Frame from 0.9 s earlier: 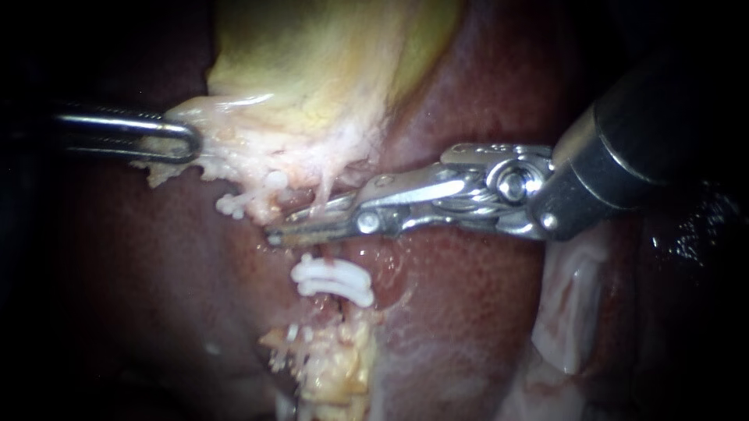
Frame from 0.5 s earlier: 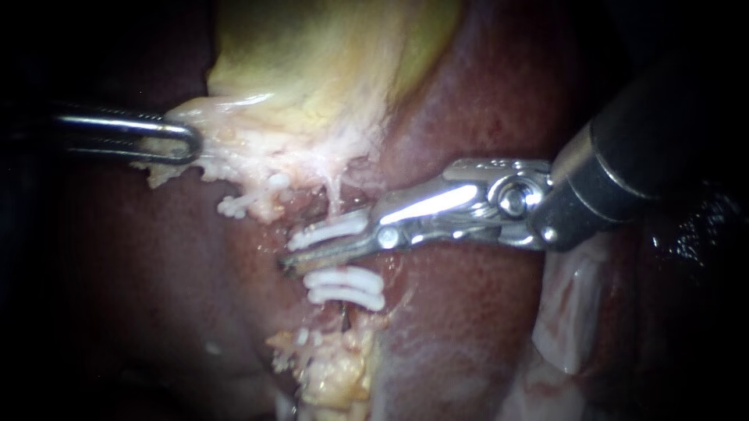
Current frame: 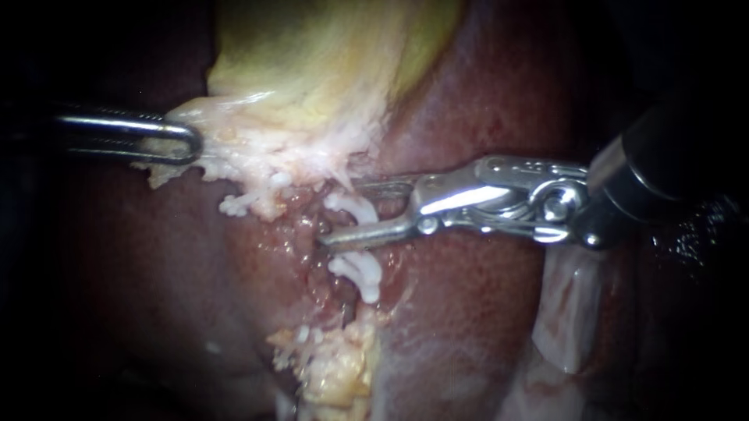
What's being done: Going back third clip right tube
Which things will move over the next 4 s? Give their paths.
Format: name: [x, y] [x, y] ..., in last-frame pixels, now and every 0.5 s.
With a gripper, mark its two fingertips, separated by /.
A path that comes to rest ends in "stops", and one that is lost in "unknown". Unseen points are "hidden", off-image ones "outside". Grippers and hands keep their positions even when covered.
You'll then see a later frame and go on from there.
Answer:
white surgical clip: [351, 208] [404, 212] [376, 214] [338, 217] [338, 207] [338, 209] [338, 211] [339, 215] [349, 215]
white surgical clip: [359, 267] [397, 257] [377, 263] [352, 269] [349, 257] [348, 258] [348, 259] [349, 262] [356, 262]
white surgical clip: [356, 278] [391, 277] [374, 280] [350, 285] [348, 274] [348, 276] [349, 278] [350, 282] [356, 282]
thin reddish tube (cystic artery): [351, 247] [390, 242] [369, 246] [341, 249] [341, 243] [341, 244] [341, 245] [342, 248] [350, 248]
right gripper: [334, 186]/[317, 243] [383, 184]/[376, 253] [356, 189]/[343, 258] [322, 199]/[294, 268] [329, 191]/[297, 255] [336, 191]/[311, 252] [343, 191]/[326, 249] [397, 198]/[394, 264] [431, 202]/[435, 272]

